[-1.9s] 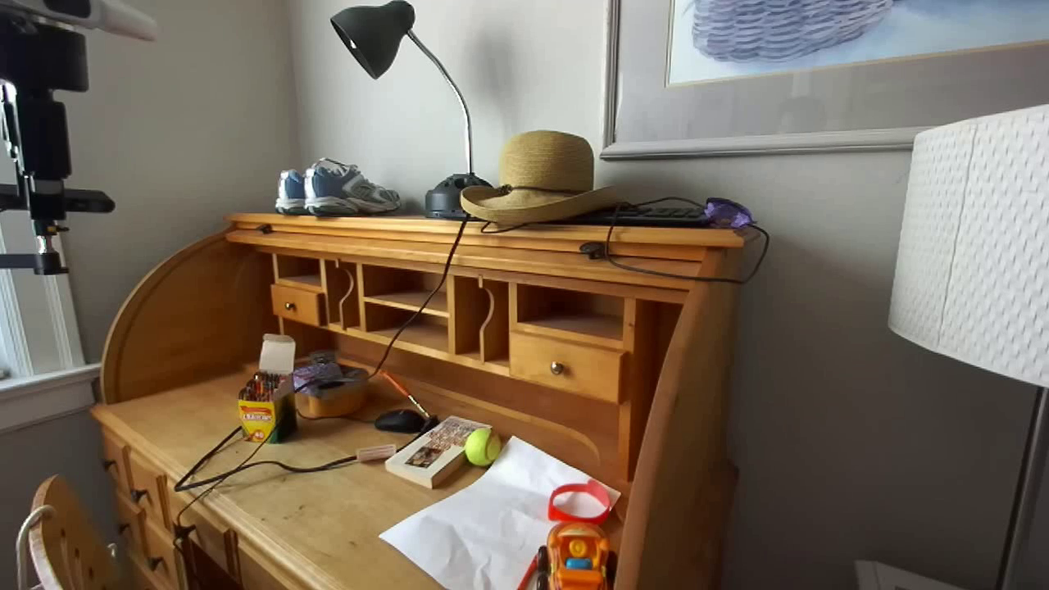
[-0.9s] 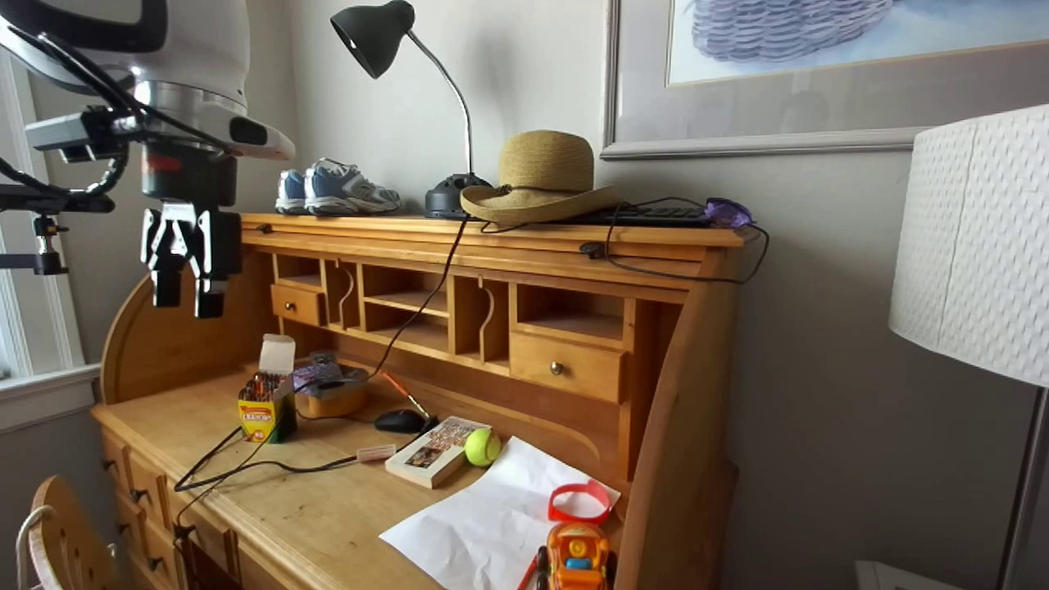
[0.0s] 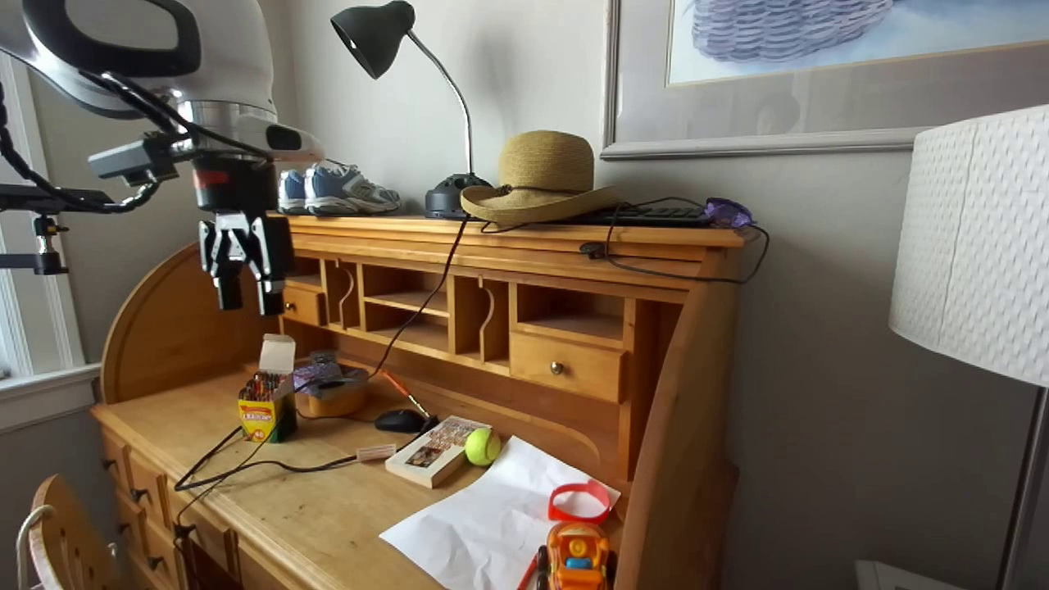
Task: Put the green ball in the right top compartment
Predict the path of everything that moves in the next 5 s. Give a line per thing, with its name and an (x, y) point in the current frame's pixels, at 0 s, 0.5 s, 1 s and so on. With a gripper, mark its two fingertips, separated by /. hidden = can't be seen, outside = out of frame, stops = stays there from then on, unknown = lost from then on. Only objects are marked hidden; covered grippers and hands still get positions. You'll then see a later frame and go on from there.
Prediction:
gripper: (277, 315)/(237, 311) (374, 333)/(338, 333) (401, 361)/(366, 353) (433, 375)/(390, 372) (452, 420)/(409, 414) (446, 432)/(406, 423) (447, 445)/(410, 436) (460, 442)/(426, 434) (467, 463)/(433, 454) (485, 443)/(448, 436) (495, 447)/(458, 436)

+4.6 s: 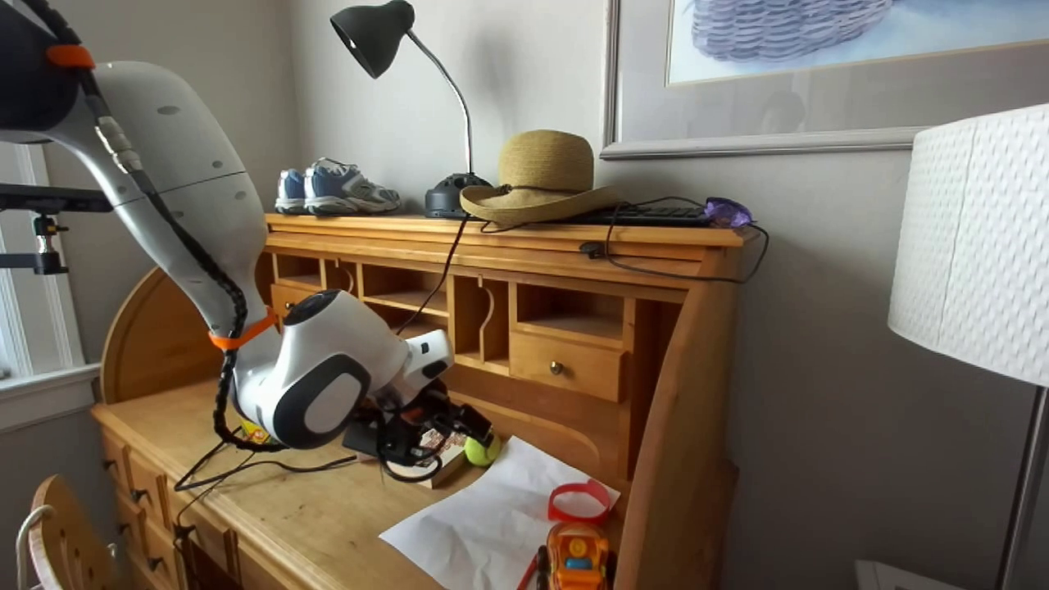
green tennis ball: (482, 446) (482, 446) (482, 446) (484, 445) (486, 442) (477, 449) (453, 462) (438, 462) (434, 453) (430, 451) (403, 443)
white paper sheet: (497, 518) (497, 518) (498, 517) (500, 516) (501, 516) (492, 522) (473, 529) (463, 530) (461, 528) (459, 528) (446, 511)
red wristband: (579, 503) (579, 503) (580, 504) (580, 505) (581, 505) (576, 503) (558, 499) (547, 500) (545, 502) (543, 503) (534, 495)
gripper: (488, 442)/(450, 434) (496, 448)/(459, 436) (504, 456)/(467, 443) (509, 453)/(472, 439) (507, 453)/(479, 443) (501, 454)/(475, 444) (467, 467)/(443, 454) (454, 463)/(433, 449) (451, 456)/(429, 443) (445, 454)/(424, 442) (420, 441)/(393, 437)

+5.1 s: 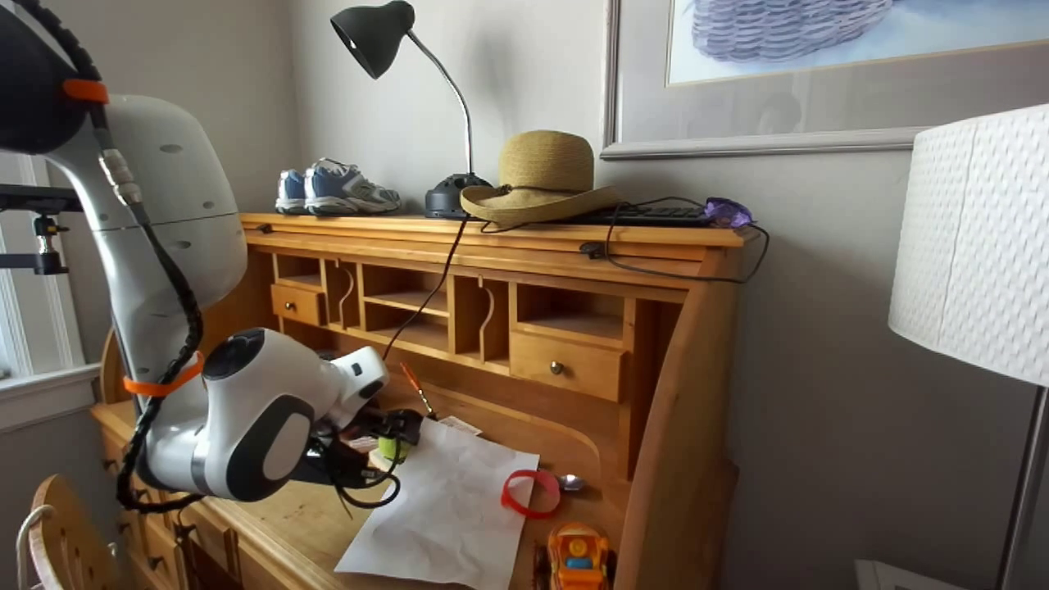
green tennis ball: (395, 441) (402, 453) (390, 446) (411, 448) (439, 445) (459, 438) (485, 422) (492, 396) (499, 349) (506, 302) (512, 284)
gripper: (414, 440)/(385, 438) (421, 459)/(386, 454) (408, 465)/(380, 459) (431, 467)/(405, 459) (453, 467)/(426, 459) (478, 459)/(452, 454) (513, 437)/(486, 437) (527, 395)/(500, 396) (535, 344)/(506, 341) (538, 294)/(506, 299) (541, 287)/(509, 289)

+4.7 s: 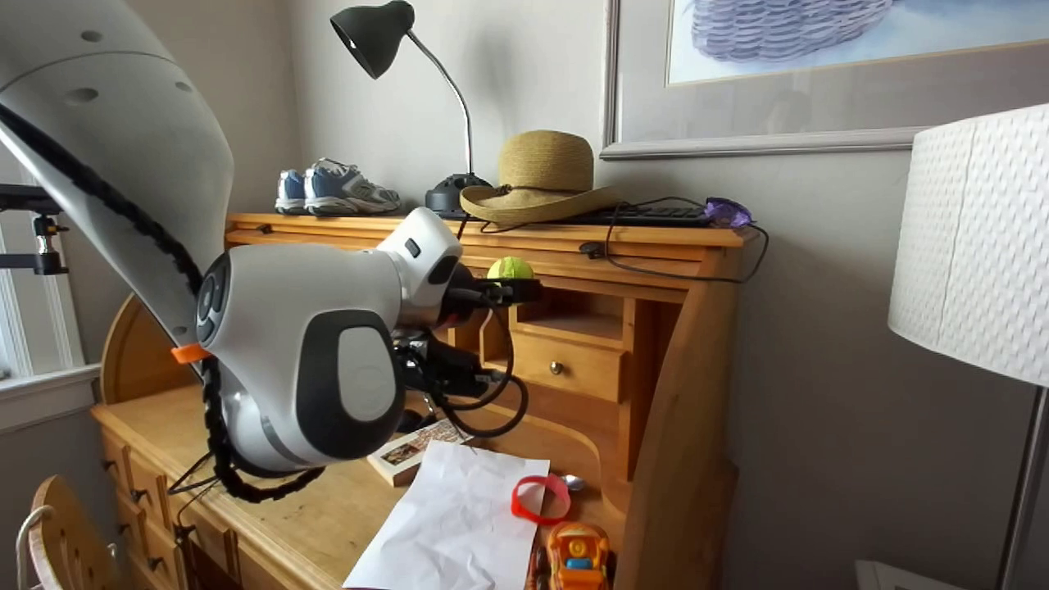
green tennis ball: (510, 280) (515, 286) (520, 293) (525, 298) (534, 301) (539, 303) (543, 304) (547, 305) stops
gripper: (538, 293)/(506, 296) (545, 291)/(512, 291) (545, 299)/(513, 297) (546, 311)/(515, 307) (552, 317)/(522, 312) (562, 310)/(533, 306) (563, 316)/(534, 312) (565, 319)/(536, 314) (568, 319)/(540, 314) stops

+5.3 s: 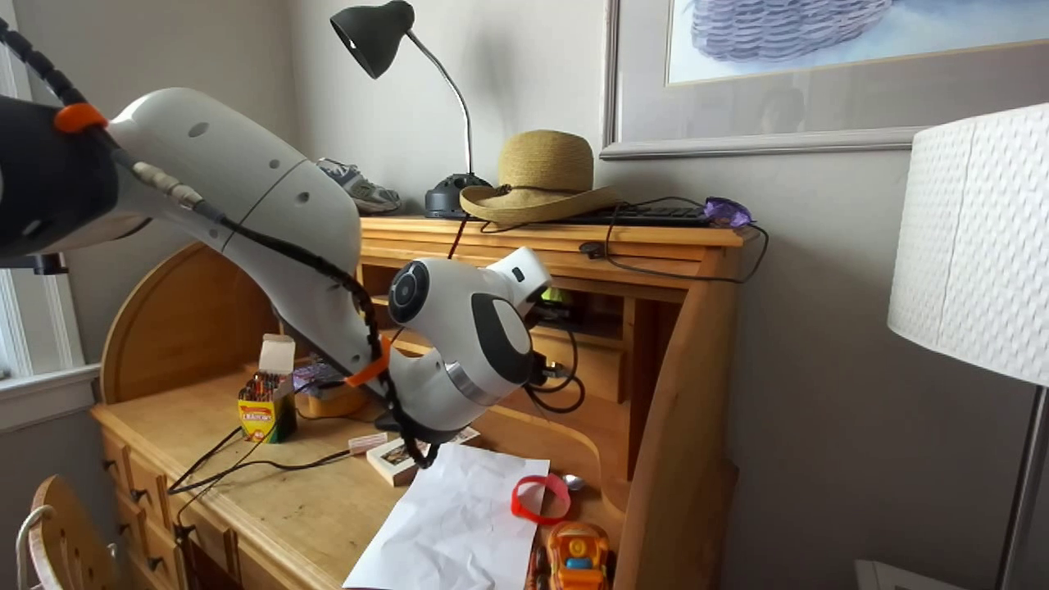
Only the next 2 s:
gripper: (574, 317)/(546, 313) (580, 308)/(538, 305) (580, 303)/(537, 301) (573, 312)/(526, 314) (552, 324)/(503, 338)

